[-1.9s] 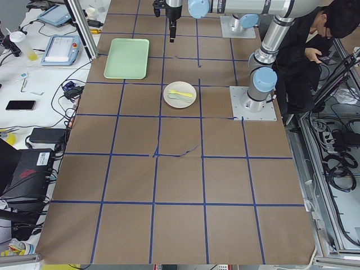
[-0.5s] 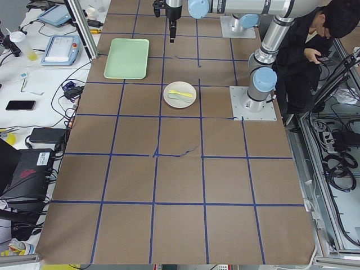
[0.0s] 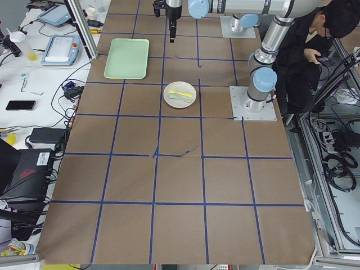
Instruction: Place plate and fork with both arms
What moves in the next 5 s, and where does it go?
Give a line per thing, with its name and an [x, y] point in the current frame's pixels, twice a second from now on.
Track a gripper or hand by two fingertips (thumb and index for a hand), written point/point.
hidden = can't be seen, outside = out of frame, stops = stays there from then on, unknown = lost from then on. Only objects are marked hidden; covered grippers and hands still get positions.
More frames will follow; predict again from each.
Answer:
white round plate: [179, 94] [179, 94] [179, 94] [179, 94] [179, 94] [179, 94] [178, 93] [176, 92] [161, 79] [145, 64] [135, 58]
yellow plastic fork: [181, 93] [181, 93] [181, 93] [181, 93] [181, 93] [180, 93] [179, 92] [177, 91] [162, 77] [146, 62] hidden
pale green spoon: [179, 98] [179, 98] [179, 98] [179, 98] [179, 98] [179, 98] [178, 97] [176, 96] [161, 82] [145, 67] hidden
robot's left gripper: [172, 42]/[171, 31] [172, 43]/[172, 32] [173, 55]/[173, 43] [178, 84]/[178, 73] [181, 105]/[181, 95] [181, 111]/[180, 102] [179, 109]/[178, 106] [177, 106]/[177, 105] [166, 91]/[166, 90] [149, 74]/[149, 74] [130, 66]/[130, 65]

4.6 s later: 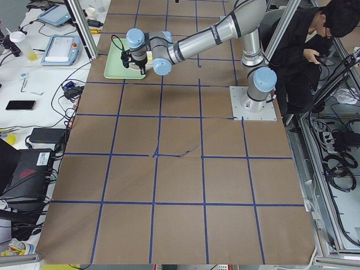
white round plate: [141, 61] [133, 57] [125, 54] stops
yellow plastic fork: [142, 59] hidden hidden hidden [125, 53] stops
pale green spoon: [141, 64] hidden hidden hidden [126, 57] stops
robot's left gripper: [144, 72]/[144, 71] [128, 64]/[128, 64] [127, 63]/[127, 63] [127, 64]/[127, 60] [137, 59]/[136, 47] [159, 44]/[158, 32] [178, 43]/[176, 32] [181, 43]/[179, 32] stops
robot's right gripper: [177, 2]/outside [177, 2]/outside [177, 3]/outside [177, 3]/outside [177, 3]/outside [177, 3]/outside [177, 3]/outside [173, 4]/outside [148, 14]/[150, 6] [133, 36]/[134, 28] [130, 48]/[131, 42]

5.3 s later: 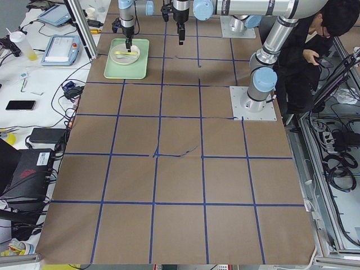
yellow plastic fork: [125, 53] [125, 53] [125, 53] [125, 51] [123, 47] [125, 44] [128, 43] [130, 43] stops
person's hand: [318, 56]/[318, 65] [318, 56]/[318, 65] [318, 56]/[317, 66] [318, 56]/[317, 66] [318, 56]/[318, 65] [319, 55]/[319, 64] [321, 54]/[320, 63] [321, 52]/[320, 61] [320, 49]/[319, 58] [322, 47]/[323, 54] [329, 48]/[332, 55]
robot's right gripper: [131, 52]/[132, 46] [132, 54]/[133, 49] [133, 55]/[133, 51] [133, 54]/[133, 52] [132, 51]/[132, 49] [131, 42]/[132, 40] [136, 44]/[136, 42] [137, 44]/[137, 42] [136, 40]/[138, 34] [145, 12]/[147, 5] [167, 1]/outside

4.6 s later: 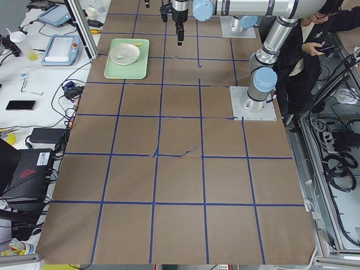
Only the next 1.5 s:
person's hand: [322, 46]/[324, 53] [332, 48]/[335, 56] [341, 51]/[345, 58] [346, 52]/[351, 59]
robot's right gripper: [149, 6]/outside [171, 1]/outside outside outside

